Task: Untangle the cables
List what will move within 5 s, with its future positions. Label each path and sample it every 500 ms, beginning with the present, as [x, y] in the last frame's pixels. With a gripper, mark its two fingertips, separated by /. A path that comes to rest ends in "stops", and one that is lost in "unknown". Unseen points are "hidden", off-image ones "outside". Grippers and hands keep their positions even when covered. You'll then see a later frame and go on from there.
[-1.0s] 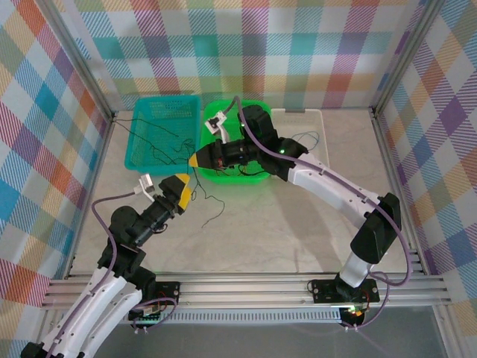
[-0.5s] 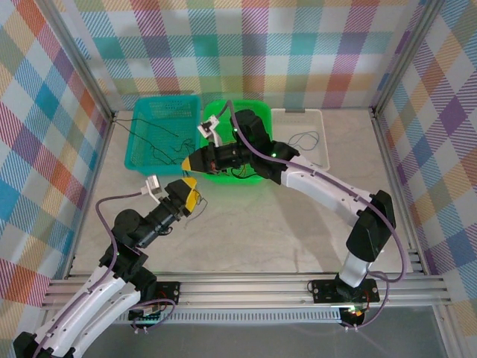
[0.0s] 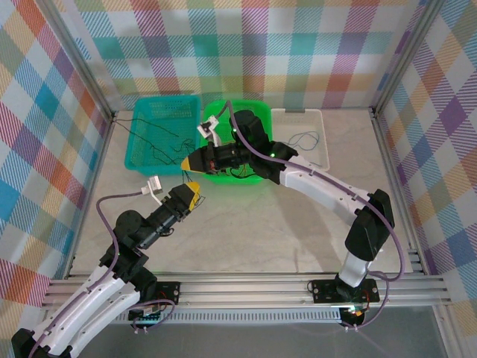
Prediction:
thin black cable: [192, 195] [194, 198] [191, 203] [170, 173] [156, 149] [163, 148] [170, 147] [174, 147] stops
robot's left gripper: [199, 189]/[199, 184] [200, 187]/[200, 187] [194, 187]/[194, 187] [176, 156]/[176, 155] [162, 109]/[162, 109] [174, 123]/[174, 122] [165, 133]/[181, 124] [152, 137]/[177, 124] [145, 177]/[171, 167] [138, 182]/[164, 173] [142, 181]/[168, 175]
robot's right gripper: [183, 167]/[183, 167] [182, 171]/[182, 171] [191, 170]/[200, 172] [245, 160]/[265, 158] [274, 191]/[296, 185] [283, 205]/[304, 197] [286, 204]/[309, 197] [311, 175]/[340, 177] [322, 171]/[349, 174] [321, 174]/[346, 176] [320, 172]/[344, 174]

